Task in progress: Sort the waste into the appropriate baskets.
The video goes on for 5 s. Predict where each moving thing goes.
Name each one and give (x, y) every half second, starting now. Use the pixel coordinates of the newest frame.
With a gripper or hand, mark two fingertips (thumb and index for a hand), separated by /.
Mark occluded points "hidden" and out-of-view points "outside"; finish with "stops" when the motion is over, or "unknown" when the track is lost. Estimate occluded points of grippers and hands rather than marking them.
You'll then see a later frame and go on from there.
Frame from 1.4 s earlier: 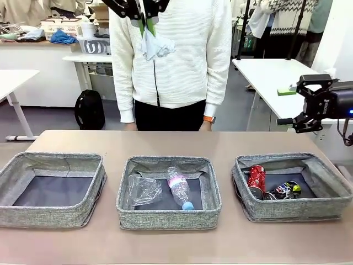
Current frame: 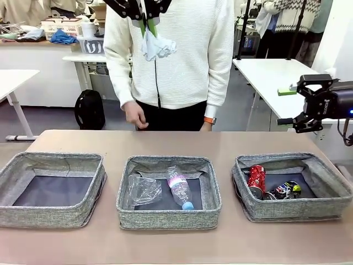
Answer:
crumpled white tissue: (157, 45) (158, 45) (158, 45) (153, 49) (87, 92) (41, 136) (38, 152) (40, 155) (50, 171) (60, 188) (64, 194)
hand on the left: (145, 123)/(147, 125) (113, 113)/(96, 119) (103, 114)/(74, 121) (104, 114)/(75, 122) (104, 115)/(75, 122) (103, 116)/(75, 123) (103, 117)/(75, 124) (103, 117)/(77, 124) (105, 117)/(81, 125) (107, 117)/(86, 125) (128, 124)/(117, 131)
robot's left gripper: (155, 38)/(151, 38) (155, 38)/(151, 38) (155, 38)/(151, 38) (154, 38)/(151, 39) (87, 80)/(85, 81) (23, 135)/(20, 136) (33, 149)/(31, 150) (43, 141)/(17, 151) (42, 142)/(19, 150) (47, 136)/(14, 147) (53, 124)/(25, 140)

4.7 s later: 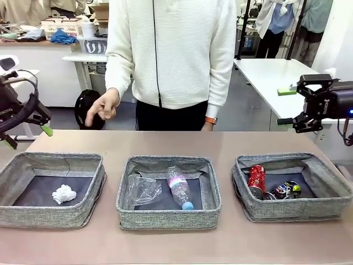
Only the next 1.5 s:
hand on the left: (108, 117)/(88, 125) (141, 129)/(137, 135) (125, 133)/(121, 140) (126, 135)/(122, 141)
hand on the right: (201, 136)/(204, 144) (194, 135)/(197, 142) (189, 135)/(191, 142) (190, 135)/(193, 142)
robot's left gripper: (48, 135)/(16, 146) (45, 98)/(26, 122) (1, 90)/(17, 126) outside/(8, 138)

